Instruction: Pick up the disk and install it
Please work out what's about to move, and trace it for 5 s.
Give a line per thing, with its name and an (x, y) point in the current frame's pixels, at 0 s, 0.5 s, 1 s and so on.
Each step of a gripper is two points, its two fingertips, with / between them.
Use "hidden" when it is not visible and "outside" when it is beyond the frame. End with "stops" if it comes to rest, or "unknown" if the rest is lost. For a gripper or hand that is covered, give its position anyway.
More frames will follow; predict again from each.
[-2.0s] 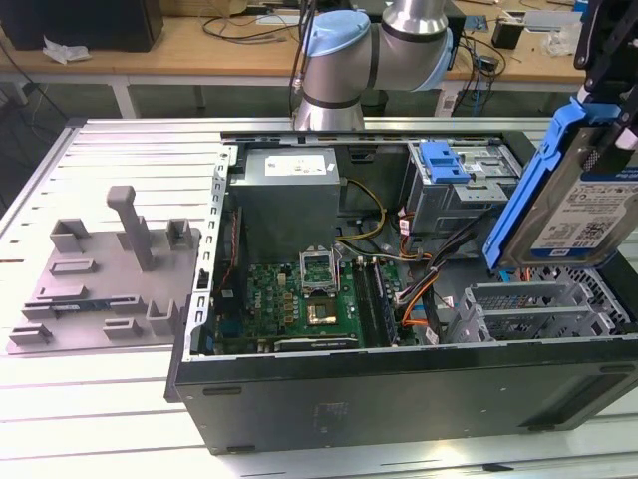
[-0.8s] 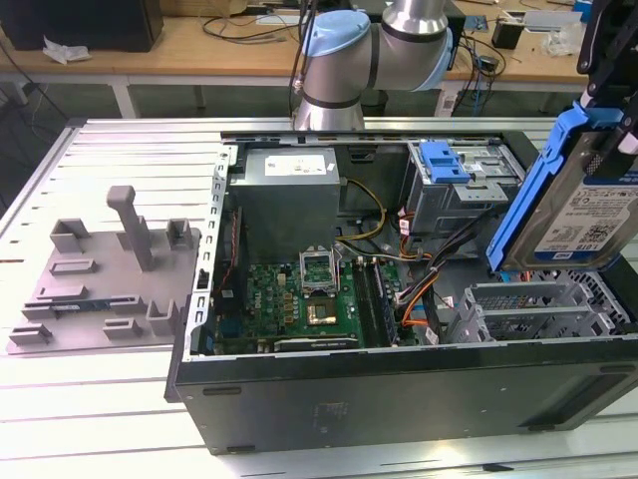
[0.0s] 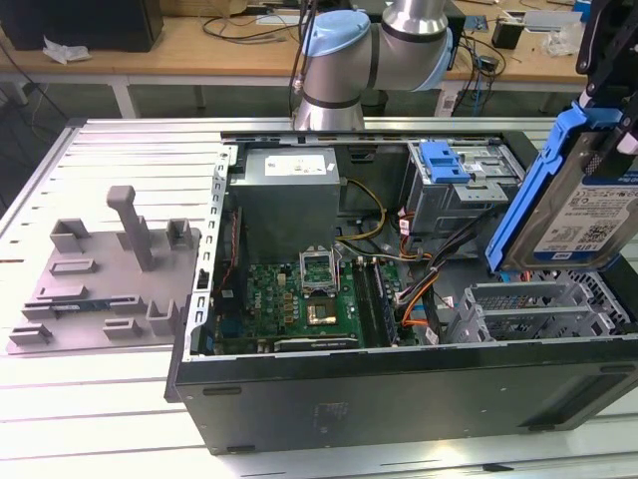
hard disk in blue caddy: (587, 192) (587, 193) (586, 195) (586, 196) (585, 197) (584, 197) (583, 198) (582, 200) (581, 202) (581, 206) (580, 212)
gripper: (581, 147)/(600, 170) (582, 148)/(601, 172) (581, 149)/(600, 173) (579, 151)/(599, 175) (578, 151)/(598, 175) (578, 152)/(598, 176) (577, 154)/(596, 178) (576, 156)/(594, 180) (575, 158)/(594, 182) (574, 161)/(593, 185) (573, 168)/(592, 193)

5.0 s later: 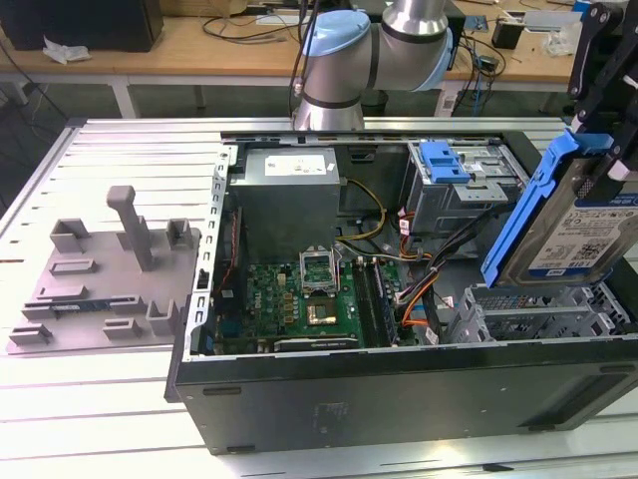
hard disk in blue caddy: (580, 212) (578, 216) (576, 218) (575, 220) (573, 222) (572, 224) (571, 226) (571, 229) (570, 231) stops
gripper: (573, 168)/(592, 193) (570, 174)/(588, 198) (569, 176)/(587, 200) (567, 179)/(585, 203) (566, 181)/(583, 206) (565, 183)/(582, 207) (564, 185)/(582, 210) (564, 188)/(581, 213) stops

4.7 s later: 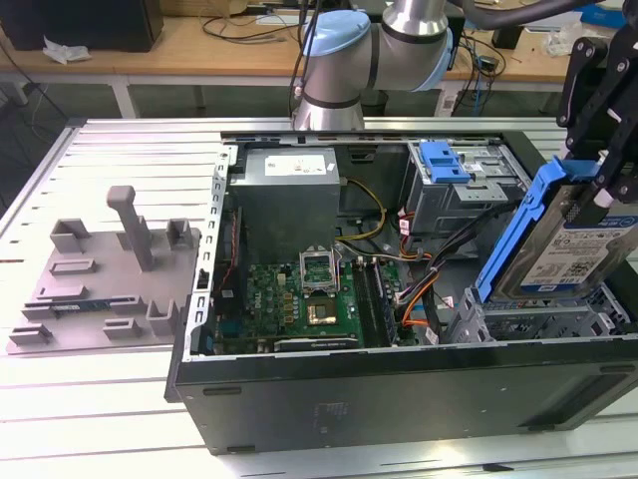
hard disk in blue caddy: (569, 233) (568, 235) (566, 239) (563, 243) (561, 248) (558, 253) (555, 258) (553, 262) (551, 267) (548, 272) (545, 277)
gripper: (563, 191)/(580, 216) (562, 193)/(579, 218) (560, 197)/(577, 221) (556, 203)/(573, 227) (553, 208)/(569, 232) (550, 213)/(565, 238) (546, 219)/(561, 243) (543, 224)/(558, 249) (540, 228)/(555, 253) (537, 234)/(551, 259) (534, 239)/(548, 263)

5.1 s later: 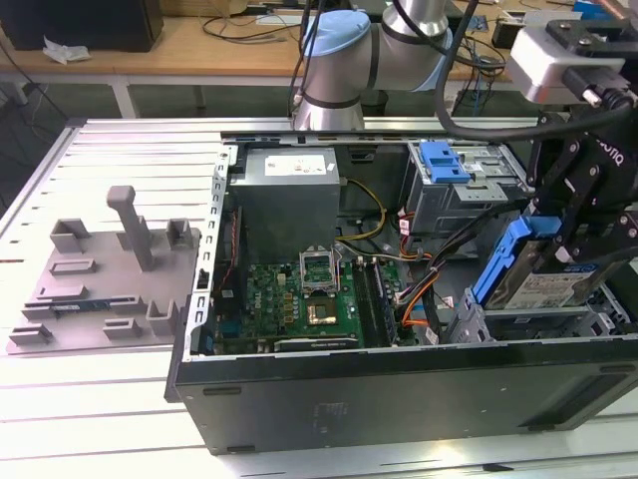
hard disk in blue caddy: (544, 278) (532, 298) (519, 317) (511, 328) stops
gripper: (533, 240)/(547, 264) (530, 240)/(547, 270) (530, 240)/(547, 271) (530, 240)/(546, 271) (530, 240)/(546, 271) (529, 240)/(546, 271) (526, 235)/(543, 265) (526, 237)/(545, 264) (528, 238)/(548, 262) (531, 239)/(554, 259) (529, 230)/(552, 248)

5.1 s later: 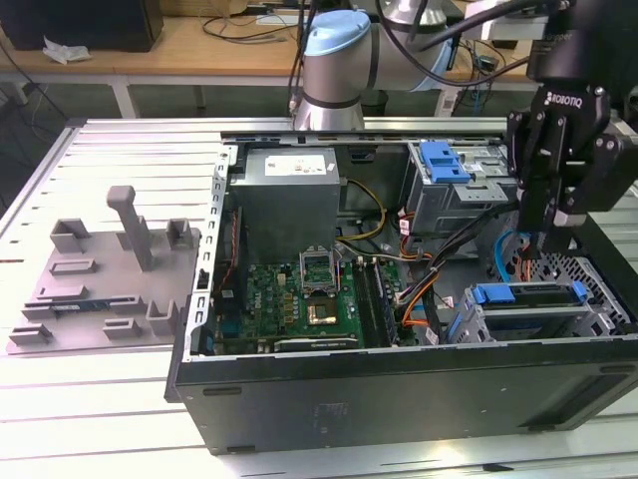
gripper: (528, 229)/(551, 246) (529, 223)/(551, 238) (536, 219)/(559, 233) (545, 214)/(569, 228) (556, 211)/(581, 225) (565, 210)/(590, 223) (566, 210)/(589, 223) (557, 201)/(579, 213) (547, 187)/(567, 197) (563, 189)/(584, 198) (564, 195)/(584, 206)

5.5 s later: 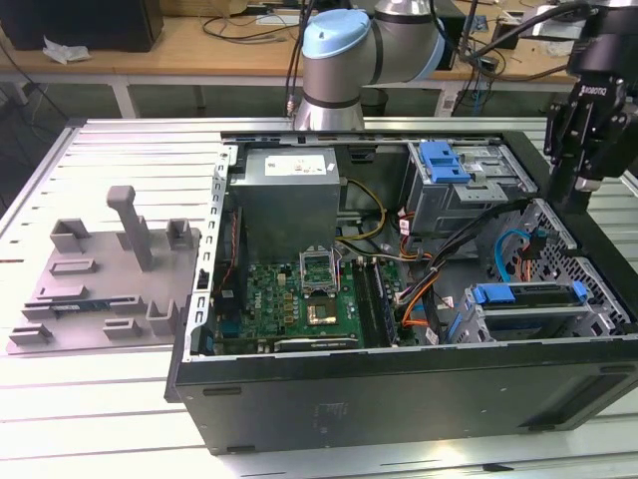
gripper: (554, 201)/(569, 211) (552, 205)/(567, 214) (549, 210)/(564, 219) (547, 214)/(561, 224) (545, 218)/(559, 228) (544, 220)/(558, 230) (544, 221)/(558, 231) (546, 224)/(554, 230) stops

